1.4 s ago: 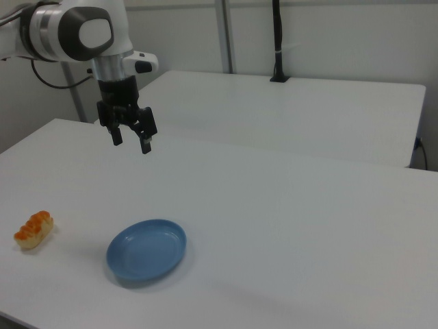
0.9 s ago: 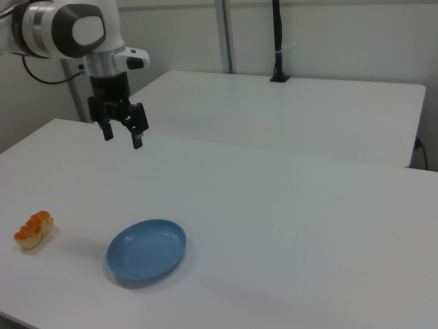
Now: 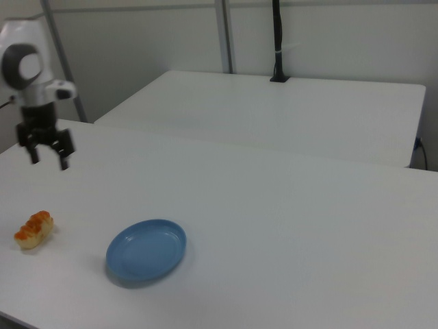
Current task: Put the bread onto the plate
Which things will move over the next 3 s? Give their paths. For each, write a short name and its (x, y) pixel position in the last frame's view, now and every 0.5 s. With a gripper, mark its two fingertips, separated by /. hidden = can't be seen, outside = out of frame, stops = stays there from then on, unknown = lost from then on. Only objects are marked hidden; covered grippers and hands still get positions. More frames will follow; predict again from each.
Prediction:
orange-topped bread: (34, 230) (33, 230) (32, 230) (50, 209) (80, 208) (112, 223) (144, 237)
gripper: (65, 169)/(38, 164) (35, 206)/(9, 201) (43, 238)/(20, 235) (47, 220)/(36, 220) (134, 211)/(120, 209) (160, 239)/(139, 236) (167, 205)/(138, 202)

